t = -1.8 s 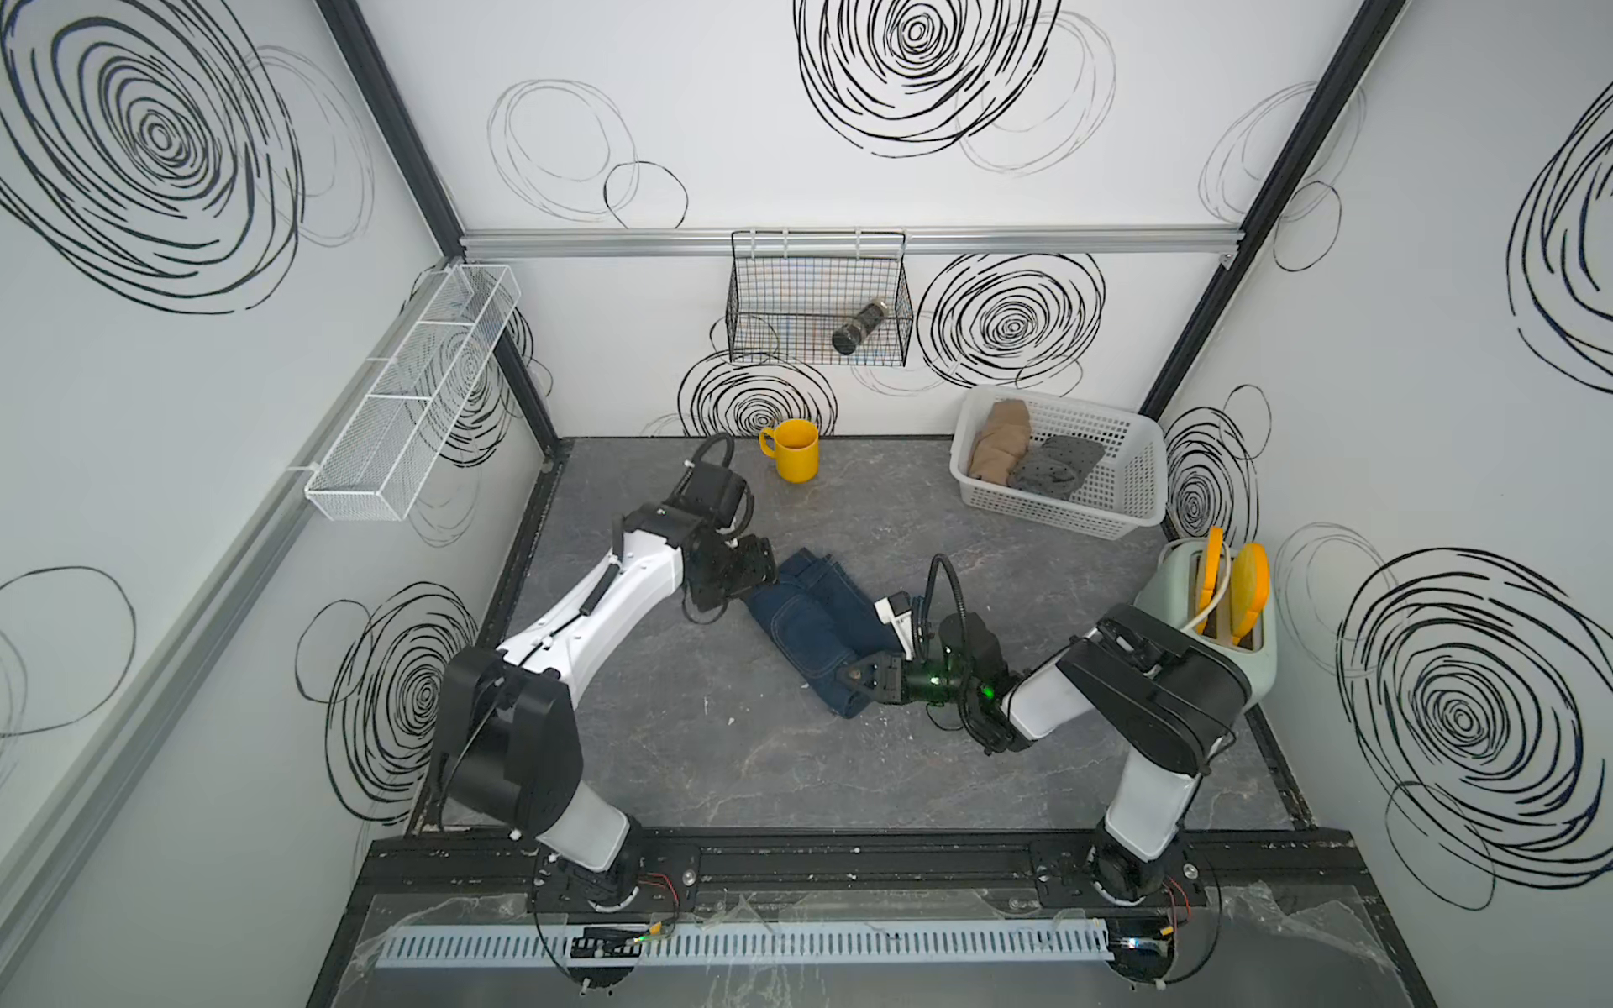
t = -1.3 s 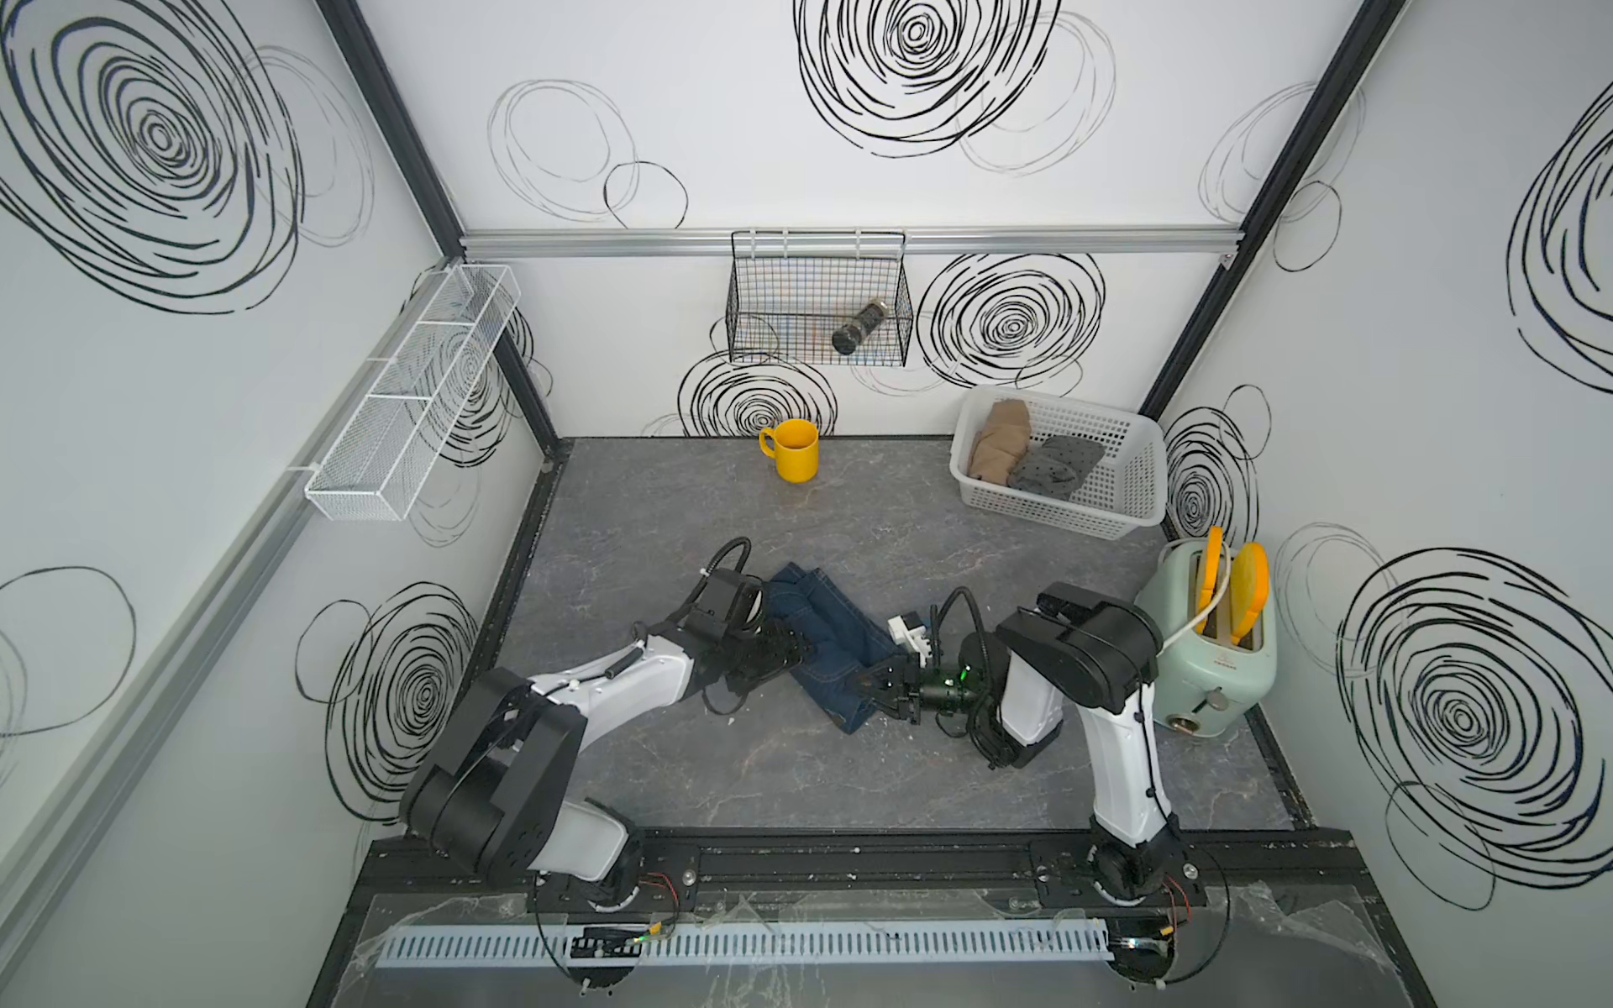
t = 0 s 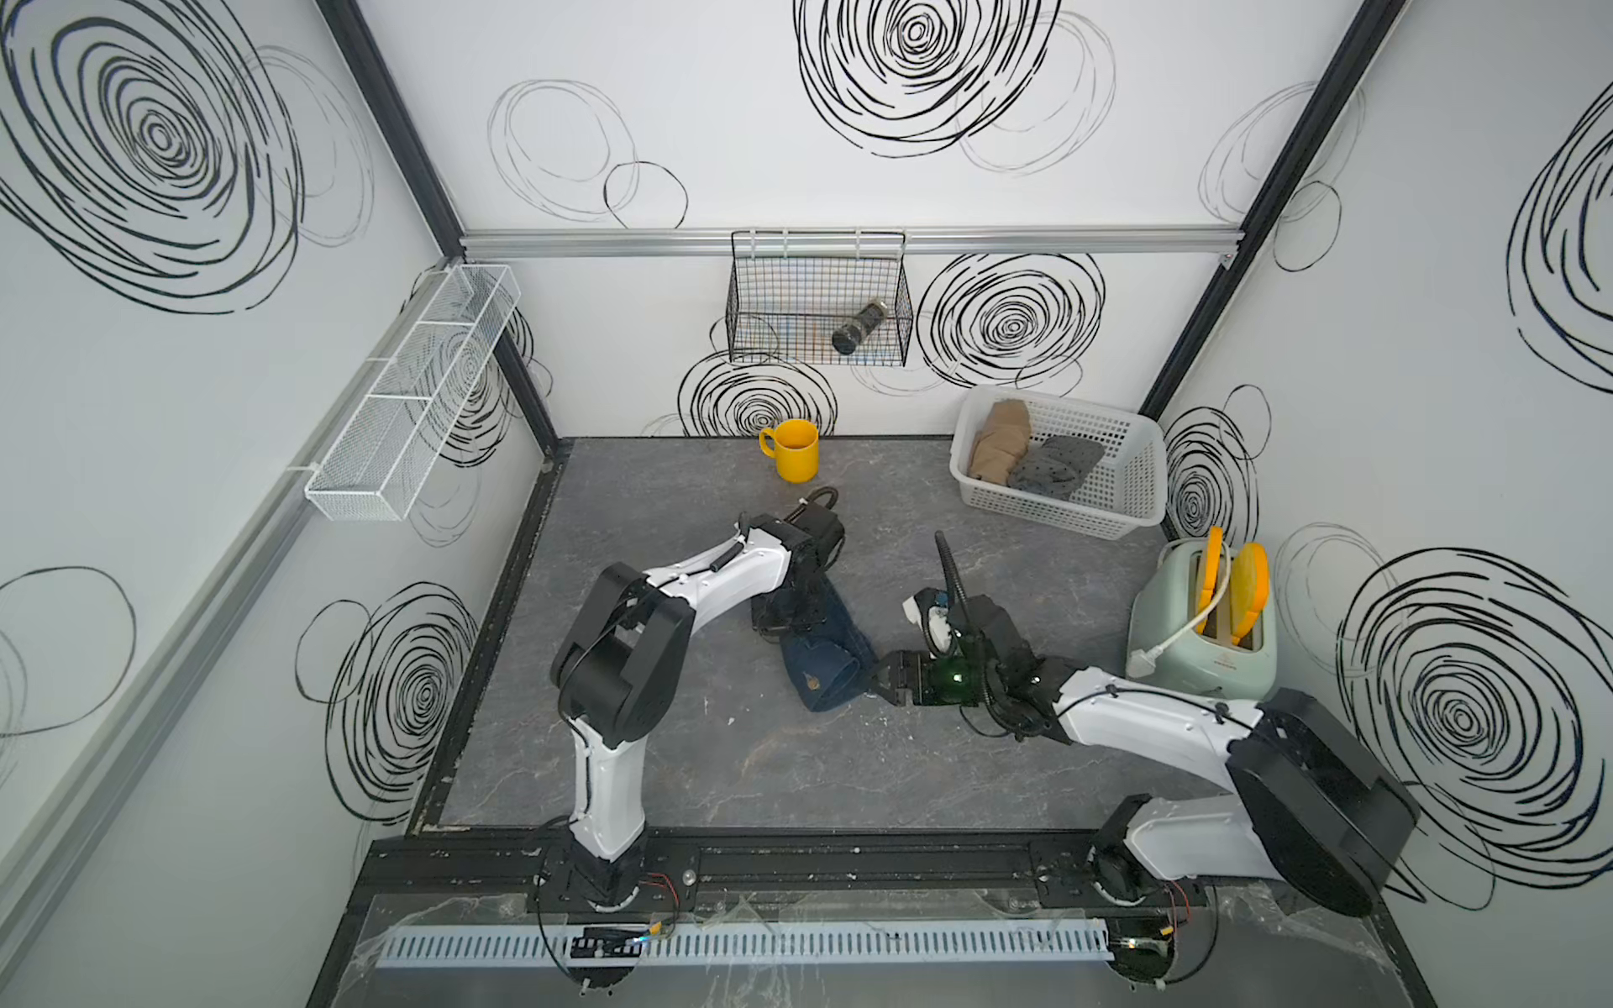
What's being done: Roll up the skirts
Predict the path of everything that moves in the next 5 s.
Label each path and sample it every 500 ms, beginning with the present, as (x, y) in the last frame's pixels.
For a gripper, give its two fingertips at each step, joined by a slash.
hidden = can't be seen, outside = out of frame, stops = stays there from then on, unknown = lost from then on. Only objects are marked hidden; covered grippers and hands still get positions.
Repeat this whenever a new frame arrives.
navy blue skirt: (822, 640) (799, 650) (796, 649) (800, 645) (806, 642) (806, 640) (806, 642) (817, 649) (822, 654) (840, 641) (918, 570)
robot's left gripper: (782, 633)/(793, 632) (771, 638)/(782, 639) (771, 636)/(792, 639) (735, 595)/(787, 584) (762, 662)/(808, 643) (796, 657)/(819, 641) (799, 652)/(808, 644) (809, 657)/(820, 651) (819, 662)/(829, 655) (826, 658)/(840, 647) (832, 540)/(859, 520)
robot's right gripper: (861, 679)/(896, 680) (792, 692)/(839, 659) (802, 680)/(814, 674) (820, 681)/(828, 680) (824, 682)/(831, 682) (824, 682)/(829, 683) (826, 689)/(850, 690) (847, 667)/(878, 674) (828, 682)/(845, 688) (844, 679)/(849, 683) (890, 602)/(894, 608)

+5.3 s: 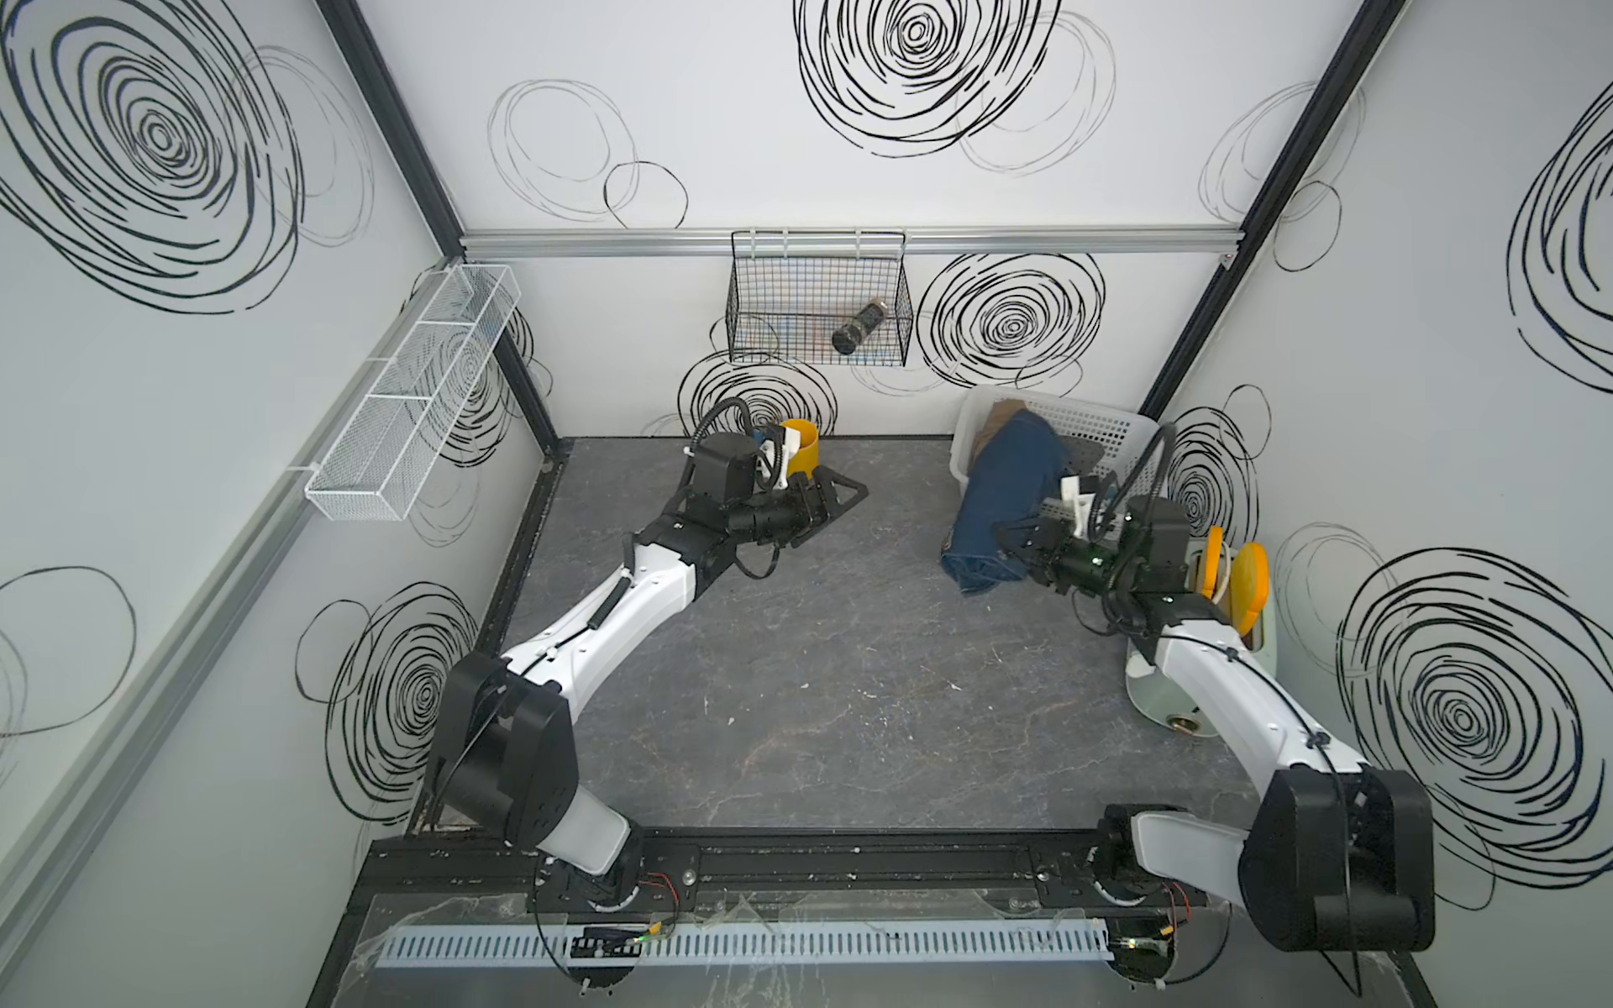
navy blue skirt: (1006, 501) (1179, 441) (1149, 461) (1132, 459) stops
robot's left gripper: (841, 513)/(868, 493) (867, 577)/(898, 560) (873, 614)/(905, 602) (873, 611)/(904, 598) (874, 615)/(904, 601) (870, 611)/(900, 596) (859, 612)/(891, 599) (801, 534)/(846, 531) (628, 541)/(697, 524) (571, 592)/(634, 569) (620, 579)/(681, 573)
robot's right gripper: (990, 529)/(995, 538) (1145, 470)/(1159, 481) (1137, 477)/(1152, 486) (1120, 466)/(1133, 475) (1125, 480)/(1134, 491) (1121, 478)/(1150, 508) (1127, 467)/(1162, 500) (1095, 453)/(1153, 483) (1012, 537)/(1078, 546) (1046, 579)/(1110, 592) (1044, 582)/(1110, 591)

